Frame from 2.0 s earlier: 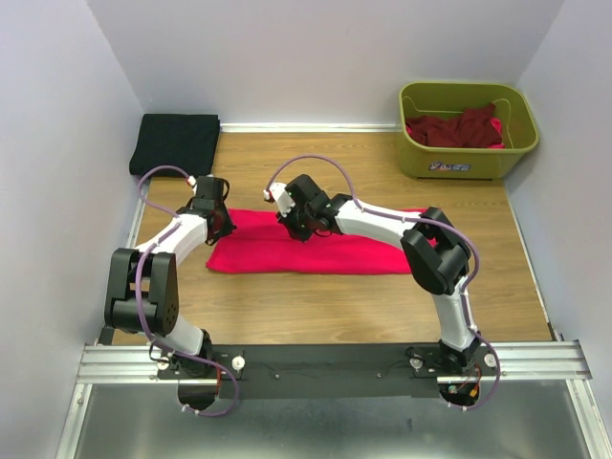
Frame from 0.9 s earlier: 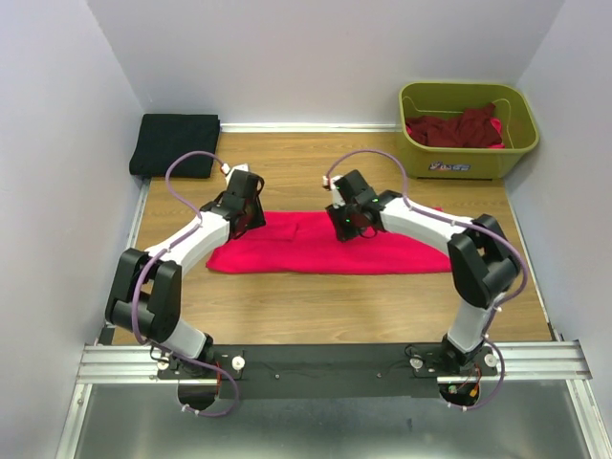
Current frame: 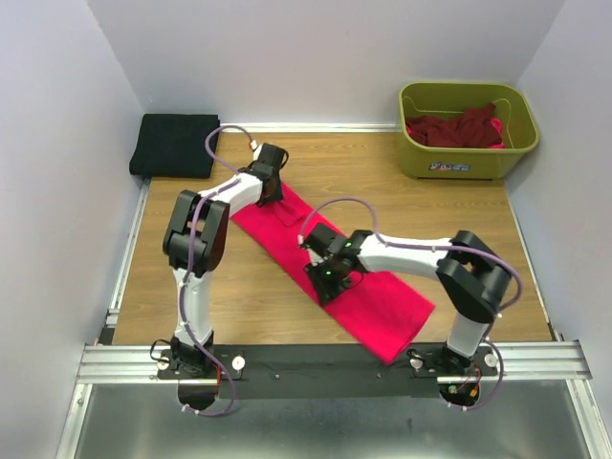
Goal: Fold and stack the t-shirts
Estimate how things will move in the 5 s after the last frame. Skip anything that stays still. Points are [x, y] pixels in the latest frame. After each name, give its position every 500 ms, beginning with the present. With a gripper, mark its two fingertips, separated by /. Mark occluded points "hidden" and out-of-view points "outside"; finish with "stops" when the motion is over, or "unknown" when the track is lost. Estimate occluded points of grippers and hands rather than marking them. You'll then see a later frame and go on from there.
bright pink t-shirt: [334, 272] [321, 272] [321, 272] [319, 258] [312, 249] stops
robot's left gripper: [264, 199]/[273, 198] [260, 178]/[273, 177] [254, 214]/[264, 212] [268, 190]/[278, 189] [273, 171]/[286, 171] [265, 185]/[285, 183] [276, 302]/[296, 301] [280, 334]/[300, 331] [280, 347]/[299, 344] [283, 349]/[297, 346] [293, 349]/[293, 349]
robot's right gripper: [320, 304]/[328, 299] [312, 303]/[322, 296] [331, 316]/[342, 309] [315, 314]/[325, 307] [299, 300]/[317, 289] [344, 303]/[366, 299] [361, 328]/[377, 325] [359, 331]/[372, 329] [362, 331]/[362, 331] stops

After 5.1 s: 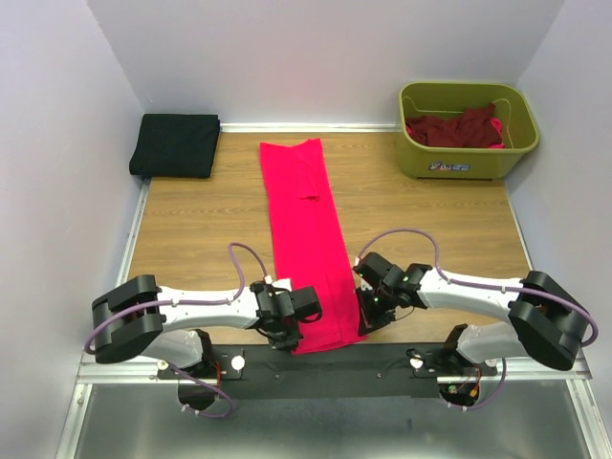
bright pink t-shirt: [312, 249] [312, 249] [306, 217] [302, 208] [302, 204] [302, 204] [302, 204] [301, 203] [298, 211] stops
robot's left gripper: [293, 349]/[293, 349] [298, 336]/[298, 336] [278, 250]/[278, 250] [266, 211]/[266, 211] [269, 203]/[269, 203] [257, 207]/[272, 204] [291, 231]/[295, 230] [288, 245]/[293, 245] [289, 259]/[293, 259] [275, 228]/[279, 226] [264, 204]/[267, 203]
robot's right gripper: [360, 332]/[360, 332] [360, 329]/[360, 329] [348, 238]/[348, 238] [338, 207]/[338, 207] [338, 206]/[338, 206] [334, 201]/[341, 200] [316, 210]/[324, 209] [311, 217]/[317, 215] [304, 176]/[312, 174] [311, 192]/[319, 190] [311, 200]/[318, 199]

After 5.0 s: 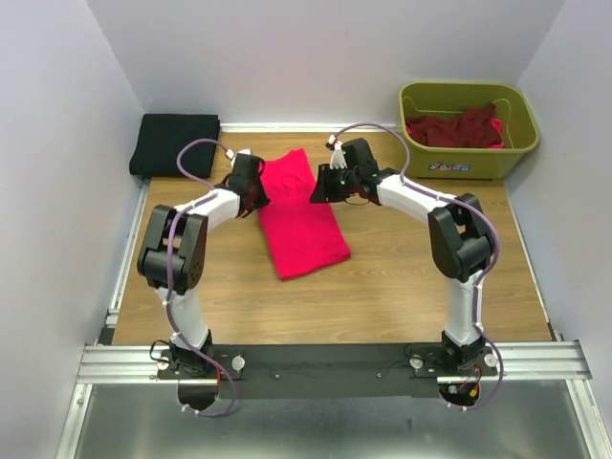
robot's left gripper: [262, 202]/[265, 201] [259, 189]/[263, 187] [288, 246]/[293, 245] [283, 271]/[285, 270] [254, 241]/[272, 236] [215, 226]/[240, 219] [201, 227]/[230, 218] [216, 226]/[244, 221] [246, 243]/[272, 240] [250, 248]/[276, 244] [259, 258]/[284, 253]
robot's right gripper: [311, 200]/[318, 199] [311, 188]/[317, 189] [324, 233]/[329, 234] [337, 260]/[340, 262] [309, 256]/[313, 256] [301, 271]/[306, 273] [271, 280]/[277, 281] [292, 250]/[301, 249] [343, 247]/[357, 247] [347, 257]/[357, 257] [349, 263]/[349, 263]

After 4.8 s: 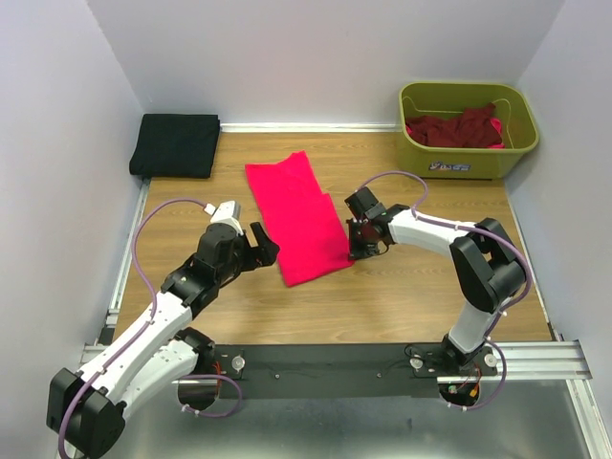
bright pink t-shirt: [299, 219] [299, 223] [299, 225] [299, 225] [299, 225] [308, 242] [311, 266] [307, 273] [298, 255] [288, 239] [297, 261]
robot's left gripper: [252, 251]/[277, 247] [270, 282]/[290, 276] [277, 291]/[293, 286] [275, 288]/[290, 282] [281, 287]/[288, 284] [290, 293]/[290, 293] [320, 363]/[320, 363] [301, 298]/[301, 298] [272, 253]/[272, 253] [252, 232]/[252, 232] [282, 285]/[282, 285]
robot's right gripper: [351, 260]/[351, 260] [347, 267]/[347, 267] [347, 267]/[347, 267] [347, 267]/[347, 267] [347, 268]/[347, 268] [350, 277]/[350, 277] [374, 319]/[374, 319] [359, 275]/[359, 275] [331, 238]/[331, 238] [316, 218]/[316, 218] [352, 270]/[352, 270]

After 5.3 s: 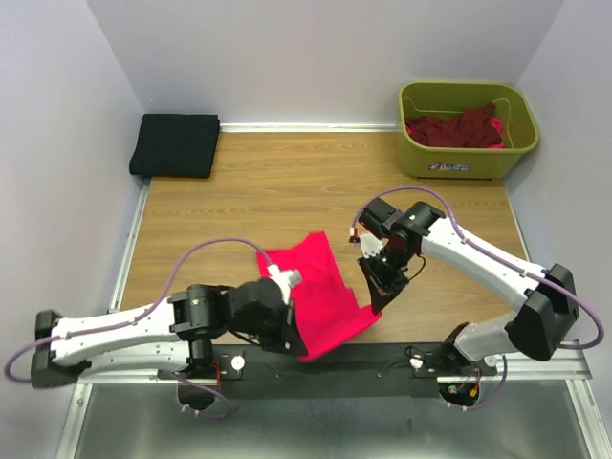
bright pink t-shirt: [315, 296] [314, 300] [304, 290] [297, 286] [293, 286] [291, 286] [291, 284] [311, 269] [339, 250] stops
robot's left gripper: [307, 351]/[307, 351] [287, 290]/[287, 290] [267, 294]/[267, 294] [263, 295]/[263, 295] [250, 291]/[264, 274] [256, 266]/[267, 258] [255, 255]/[263, 251] [259, 263]/[267, 259] [266, 267]/[283, 258] [284, 266]/[298, 256] [300, 266]/[311, 258]
robot's right gripper: [375, 310]/[375, 310] [342, 260]/[342, 260] [314, 249]/[314, 249] [302, 247]/[302, 247] [290, 245]/[304, 238] [316, 253]/[326, 249] [324, 288]/[335, 284] [347, 245]/[356, 243] [324, 217]/[343, 207] [321, 246]/[335, 235] [322, 249]/[333, 240]

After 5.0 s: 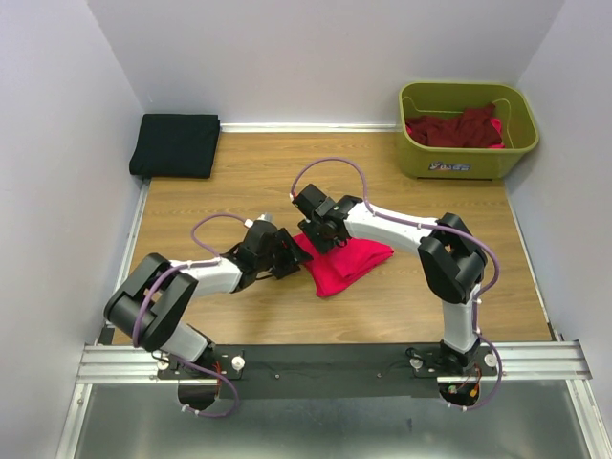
bright pink t-shirt: [339, 251] [340, 252] [341, 254] [341, 256] [340, 258] [338, 261] [334, 263] [329, 267] [323, 268] [323, 265] [323, 263]
robot's left gripper: [300, 266]/[311, 258] [314, 267]/[315, 266] [317, 267]/[317, 267] [316, 268]/[316, 268] [317, 269]/[317, 269] [316, 269]/[316, 269] [315, 270]/[315, 270] [312, 274]/[312, 274] [299, 282]/[301, 279] [285, 265]/[290, 259] [301, 253]/[301, 253]
robot's right gripper: [322, 249]/[333, 240] [321, 253]/[334, 243] [321, 254]/[335, 243] [330, 247]/[330, 247] [324, 245]/[324, 245] [317, 260]/[317, 260] [312, 264]/[312, 264] [309, 271]/[309, 271] [305, 275]/[305, 275] [298, 270]/[312, 264] [338, 234]/[350, 232]

